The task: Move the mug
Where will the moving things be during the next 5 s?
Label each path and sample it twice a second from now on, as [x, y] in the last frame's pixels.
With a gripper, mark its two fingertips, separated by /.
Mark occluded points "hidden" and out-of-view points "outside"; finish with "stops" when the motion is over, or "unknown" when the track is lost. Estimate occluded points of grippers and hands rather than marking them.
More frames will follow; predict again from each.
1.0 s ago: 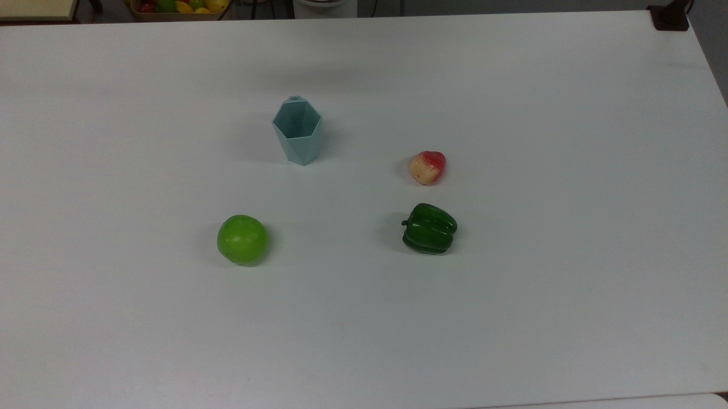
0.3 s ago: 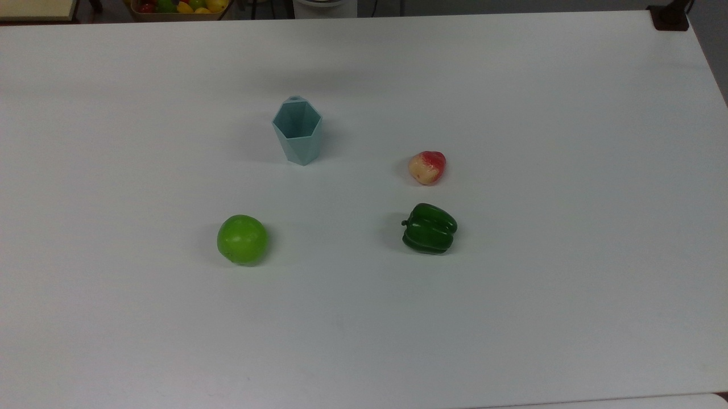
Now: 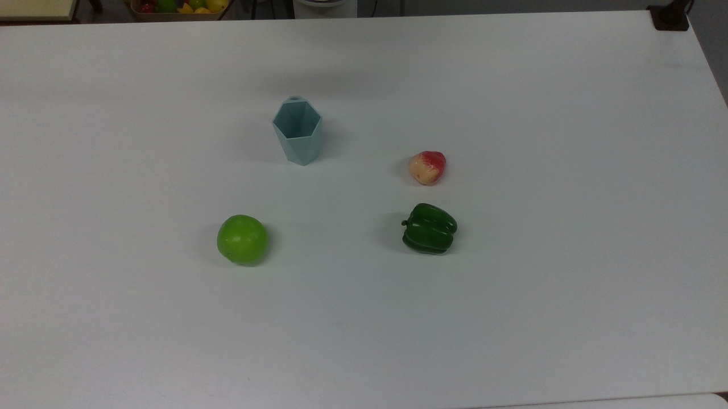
light blue hexagonal mug: [298, 131] [298, 131] [298, 131] [298, 131] [298, 131] [298, 131] [298, 131] [298, 131] [297, 131] [319, 123] [373, 103]
gripper: [186, 1]/[247, 5] [215, 31]/[274, 25] [256, 72]/[304, 64] [269, 84]/[309, 77] [270, 94]/[308, 88] [274, 101]/[307, 96] [277, 109]/[305, 105] [283, 111]/[305, 108] [287, 111]/[300, 109] [289, 110]/[302, 108] [334, 93]/[348, 89]

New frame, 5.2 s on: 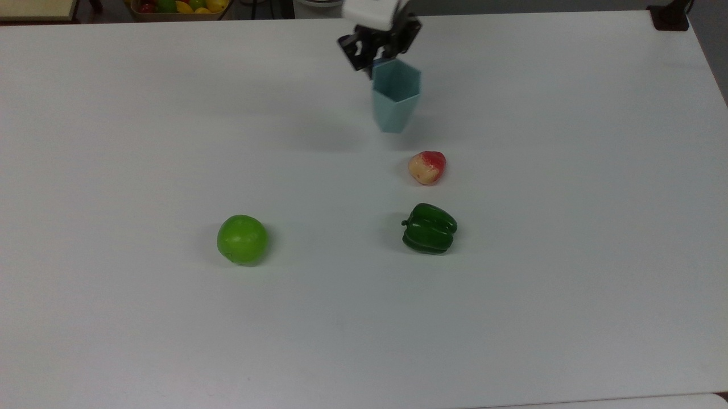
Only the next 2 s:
light blue hexagonal mug: [396, 94] [458, 97] [463, 109] stops
gripper: [370, 76]/[383, 72] [435, 80]/[446, 76] [441, 91]/[452, 87] [430, 92]/[466, 82] [405, 66]/[454, 60]

